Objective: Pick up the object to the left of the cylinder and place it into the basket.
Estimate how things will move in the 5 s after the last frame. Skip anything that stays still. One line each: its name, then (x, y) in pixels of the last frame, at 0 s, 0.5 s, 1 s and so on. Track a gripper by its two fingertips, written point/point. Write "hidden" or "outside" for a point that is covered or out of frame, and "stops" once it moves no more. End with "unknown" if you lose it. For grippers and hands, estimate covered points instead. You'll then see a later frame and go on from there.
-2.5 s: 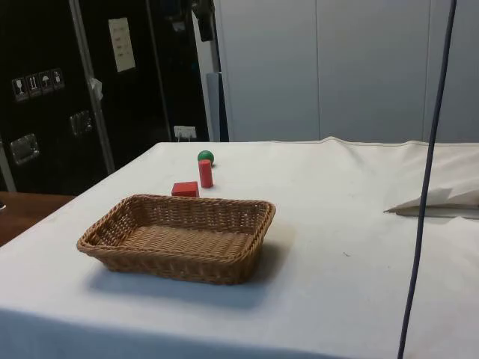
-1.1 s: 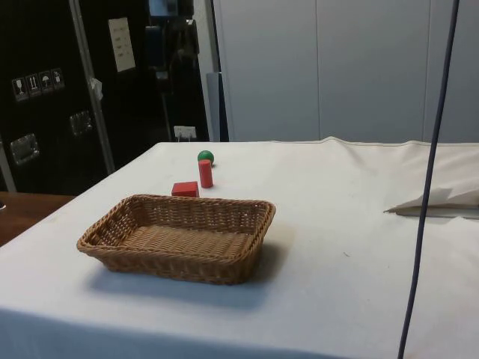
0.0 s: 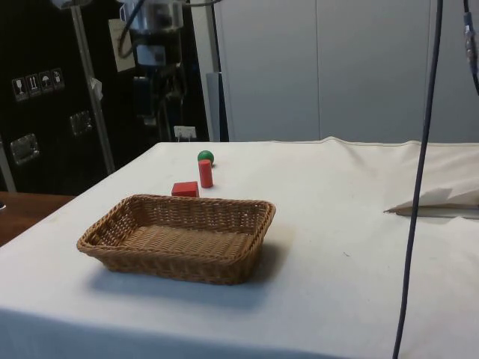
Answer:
red cube: (186, 195) (186, 195) (186, 195) (186, 195) (186, 195) (186, 195) (186, 195) (186, 195) (188, 194) (186, 187) (181, 175)
black robot gripper: (153, 141)/(176, 124) (158, 154)/(179, 136) (162, 167)/(182, 147) (166, 179)/(186, 159) (170, 189)/(189, 167) (172, 198)/(192, 174) (173, 204)/(194, 179) (176, 209)/(196, 184) (179, 206)/(193, 188) (177, 198)/(189, 183) (172, 187)/(185, 173)

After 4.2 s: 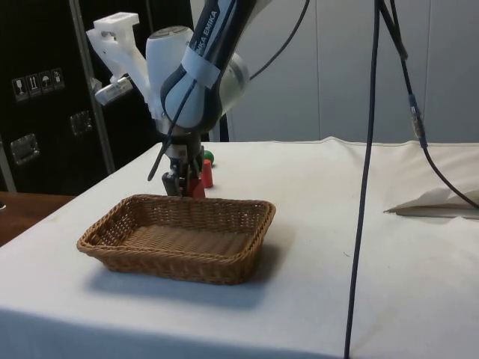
red cube: (189, 194) (184, 182) (179, 169) (173, 156) (169, 153) (168, 157) (167, 169) (170, 191) (177, 214) (180, 226) (180, 227)
black robot gripper: (180, 205)/(192, 190) (175, 194)/(187, 179) (170, 181)/(183, 167) (164, 168)/(177, 155) (159, 166)/(173, 153) (158, 171)/(172, 157) (156, 184)/(172, 169) (159, 207)/(175, 189) (166, 229)/(181, 210) (167, 239)/(187, 217) (161, 228)/(188, 203)

